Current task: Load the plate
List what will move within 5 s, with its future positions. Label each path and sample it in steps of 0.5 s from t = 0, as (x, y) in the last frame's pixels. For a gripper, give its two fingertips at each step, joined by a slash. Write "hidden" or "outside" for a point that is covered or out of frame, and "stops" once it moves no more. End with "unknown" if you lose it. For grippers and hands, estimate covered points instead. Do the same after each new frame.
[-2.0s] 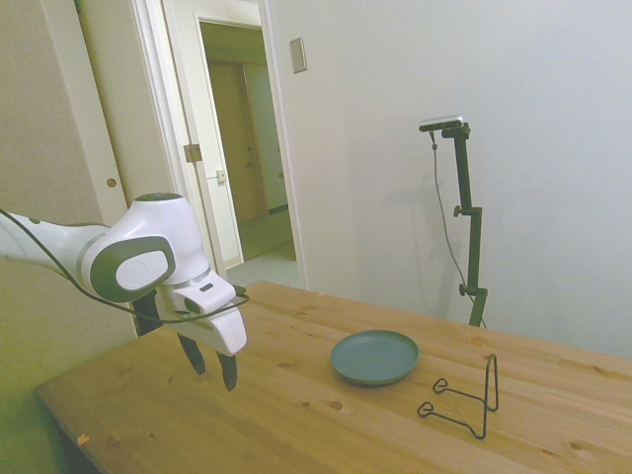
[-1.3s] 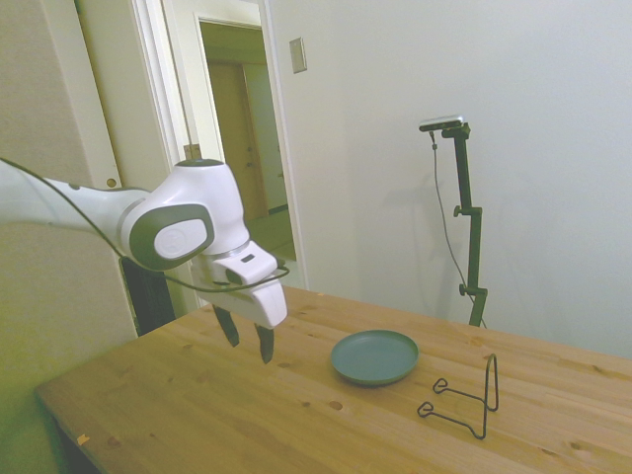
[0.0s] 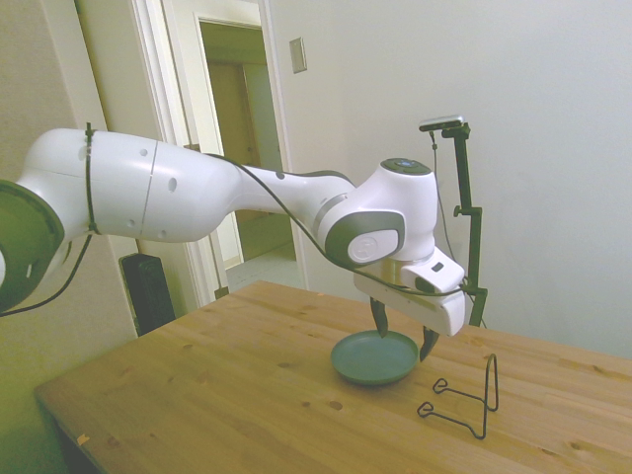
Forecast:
teal plate: (374, 357) (374, 357) (374, 357) (374, 357) (374, 358) (371, 358) (364, 356) (350, 347) (340, 335) (373, 337) (404, 331)
gripper: (419, 356)/(384, 334) (429, 365)/(395, 344) (425, 373)/(391, 352) (421, 377)/(387, 356) (414, 377)/(389, 362) (407, 375)/(398, 370) (397, 367)/(396, 367) (380, 344)/(380, 344) (367, 326)/(367, 325) (392, 331)/(392, 331) (423, 321)/(423, 321)

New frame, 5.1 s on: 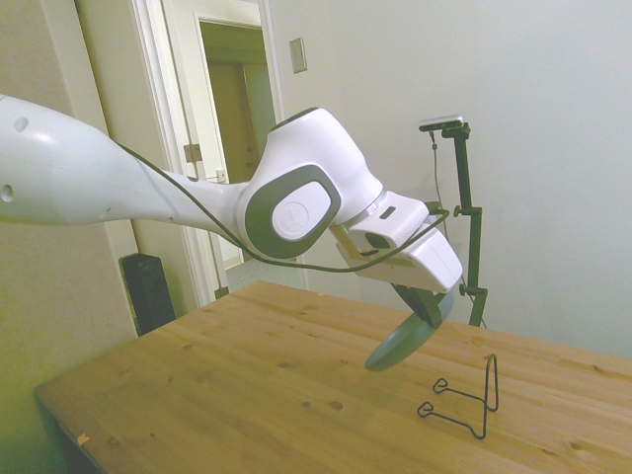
teal plate: (410, 330) (446, 336) (469, 345) (475, 352) (463, 343) (455, 347) (454, 348) (458, 347) (465, 352) (465, 360) (466, 370)
gripper: (430, 322)/(430, 322) (466, 319)/(466, 319) (486, 327)/(486, 327) (489, 329)/(489, 329) (477, 319)/(477, 319) (459, 322)/(459, 322) (456, 319)/(456, 319) (458, 318)/(458, 318) (467, 321)/(467, 321) (469, 328)/(469, 328) (472, 326)/(469, 327)

